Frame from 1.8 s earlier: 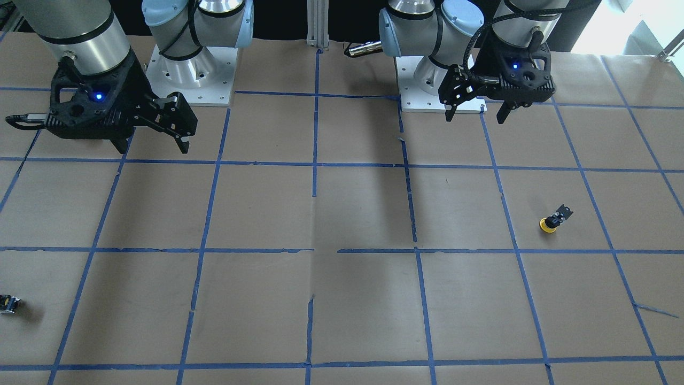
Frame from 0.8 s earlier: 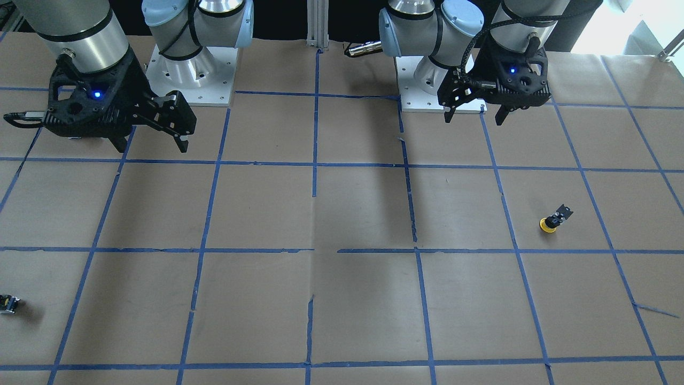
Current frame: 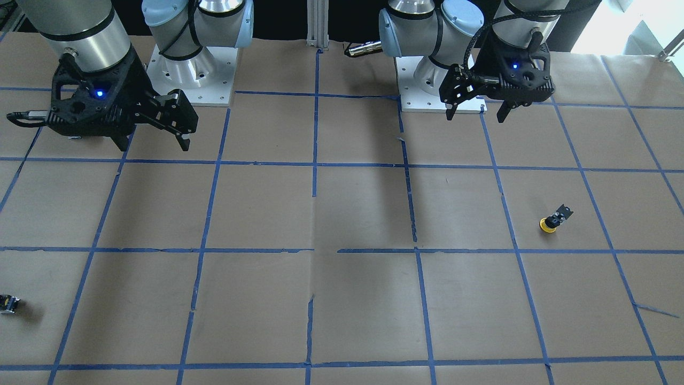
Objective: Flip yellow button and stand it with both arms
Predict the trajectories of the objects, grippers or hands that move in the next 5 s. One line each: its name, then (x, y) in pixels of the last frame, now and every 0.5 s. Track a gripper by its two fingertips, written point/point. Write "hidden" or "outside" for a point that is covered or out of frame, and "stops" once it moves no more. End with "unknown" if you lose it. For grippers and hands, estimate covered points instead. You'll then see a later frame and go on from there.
yellow push button: (556, 219) (556, 219) (556, 219) (556, 219) (556, 219) (556, 219) (556, 219) (556, 219) (556, 219) (538, 211) (501, 197)
robot's left gripper: (496, 121)/(450, 119) (517, 134)/(472, 133) (558, 155)/(512, 151) (603, 185)/(560, 174) (622, 200)/(582, 183) (602, 214)/(564, 195) (588, 221)/(553, 201) (580, 226)/(546, 205) (574, 224)/(547, 205) (561, 217)/(549, 209) (551, 207)/(539, 201)

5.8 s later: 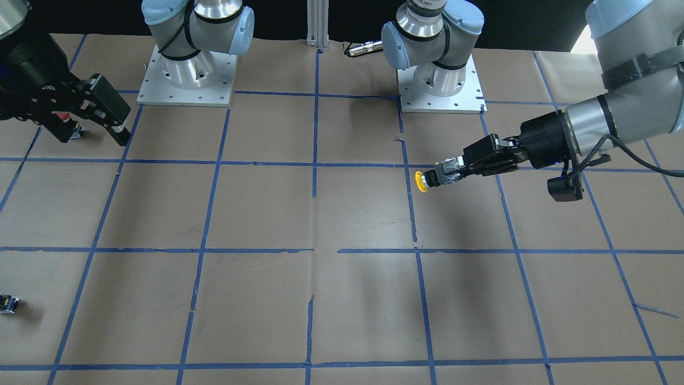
yellow push button: (440, 174) (362, 143) (326, 127) (295, 113) (277, 104) (277, 104) (277, 104) (277, 104) (272, 105) (243, 119) (177, 152)
robot's left gripper: (454, 175)/(447, 172) (374, 145)/(373, 141) (314, 111)/(317, 107) (292, 101)/(296, 99) (284, 105)/(289, 105) (284, 104)/(290, 104) (284, 103)/(290, 103) (285, 103)/(291, 102) (285, 93)/(296, 93) (314, 81)/(327, 75) (376, 146)/(364, 144)
robot's right gripper: (126, 142)/(71, 138) (122, 116)/(99, 121) (137, 106)/(141, 117) (180, 104)/(191, 116) (248, 84)/(251, 102) (253, 89)/(255, 108) (257, 96)/(258, 111) (262, 101)/(262, 110) (261, 101)/(261, 110) (236, 115)/(234, 123) (169, 155)/(159, 159)

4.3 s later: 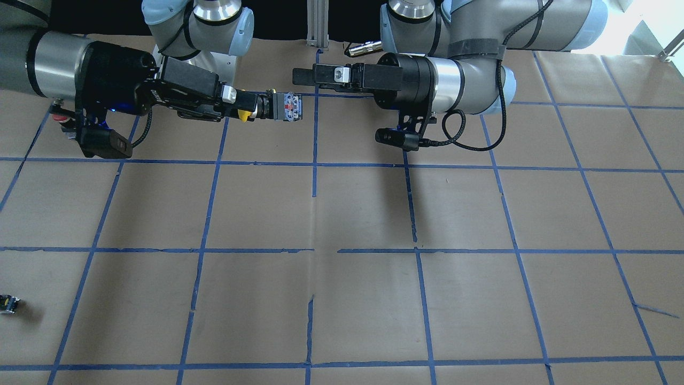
yellow push button: (269, 106) (203, 139) (138, 171) (82, 198) (63, 204) (45, 209) (37, 207) (34, 201) (36, 201) (39, 202) (43, 203)
robot's left gripper: (295, 78)/(312, 75) (352, 116)/(349, 110) (408, 173)/(386, 173) (471, 178)/(431, 179) (497, 139)/(450, 140) (500, 126)/(452, 129) (493, 124)/(446, 126) (480, 122)/(433, 123) stops
robot's right gripper: (256, 104)/(255, 113) (190, 142)/(185, 148) (139, 168)/(123, 172) (81, 197)/(61, 201) (47, 202)/(28, 207) (44, 206)/(26, 211) (43, 199)/(26, 204) (39, 194)/(22, 199) (39, 194)/(22, 198) (42, 190)/(8, 199) (17, 186)/outside

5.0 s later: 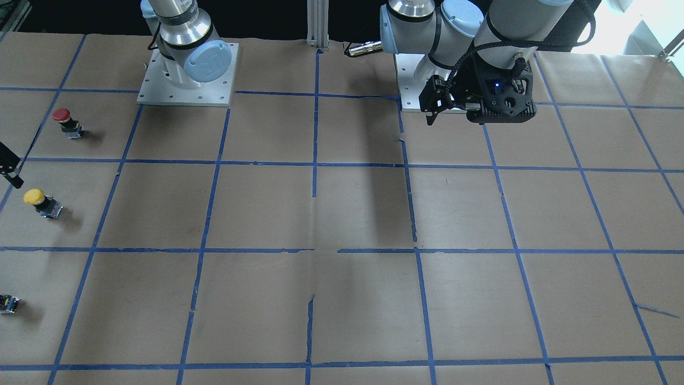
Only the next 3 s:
robot's right gripper: (18, 186)/outside outside (11, 144)/outside (127, 133)/(63, 144) (174, 137)/(113, 138) (186, 148)/(127, 146) (200, 151)/(144, 151)

